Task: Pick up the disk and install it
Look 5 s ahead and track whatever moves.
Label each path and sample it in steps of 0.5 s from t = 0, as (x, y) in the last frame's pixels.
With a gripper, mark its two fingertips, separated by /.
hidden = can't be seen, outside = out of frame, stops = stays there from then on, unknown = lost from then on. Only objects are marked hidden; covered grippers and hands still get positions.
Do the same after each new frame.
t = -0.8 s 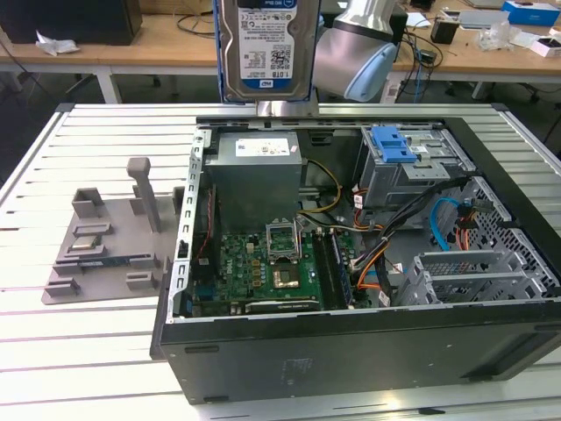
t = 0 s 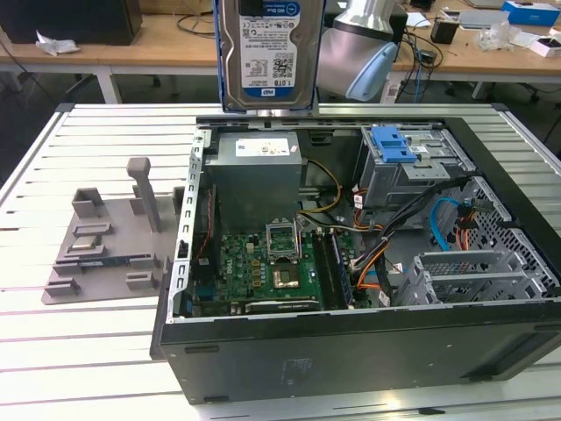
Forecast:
hard disk in blue caddy: (269, 43) (270, 47) (271, 51) (272, 56) (273, 60) (274, 65) (276, 72) (278, 79) (279, 88) (281, 96) (282, 104)
gripper: (248, 3)/(249, 12) (249, 7)/(250, 16) (249, 13)/(250, 23) (250, 19)/(251, 29) (251, 23)/(252, 33) (252, 27)/(253, 38) (253, 36)/(254, 48) (253, 42)/(254, 55) (254, 50)/(255, 63) (254, 57)/(255, 72) (255, 64)/(256, 79)

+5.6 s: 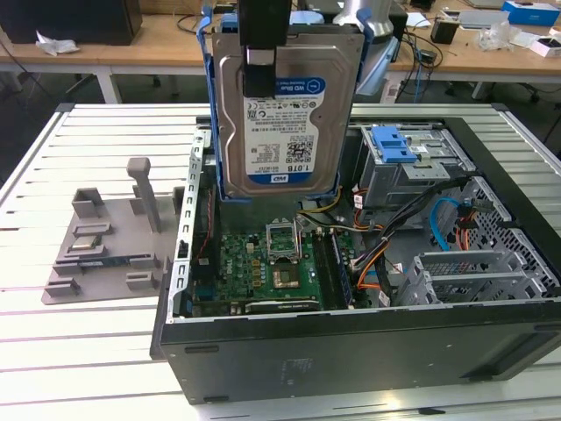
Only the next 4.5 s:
hard disk in blue caddy: (284, 114) (290, 119) (296, 123) (302, 128) (308, 132) (313, 133) (317, 133) (326, 133) (344, 133) (355, 132)
gripper: (255, 73)/(257, 90) (256, 82)/(257, 100) (256, 87)/(257, 105) (258, 92)/(260, 111) (269, 94)/(271, 113) (286, 94)/(290, 113) (287, 94)/(291, 113) (289, 94)/(294, 113) (311, 94)/(317, 113) (328, 94)/(335, 113)

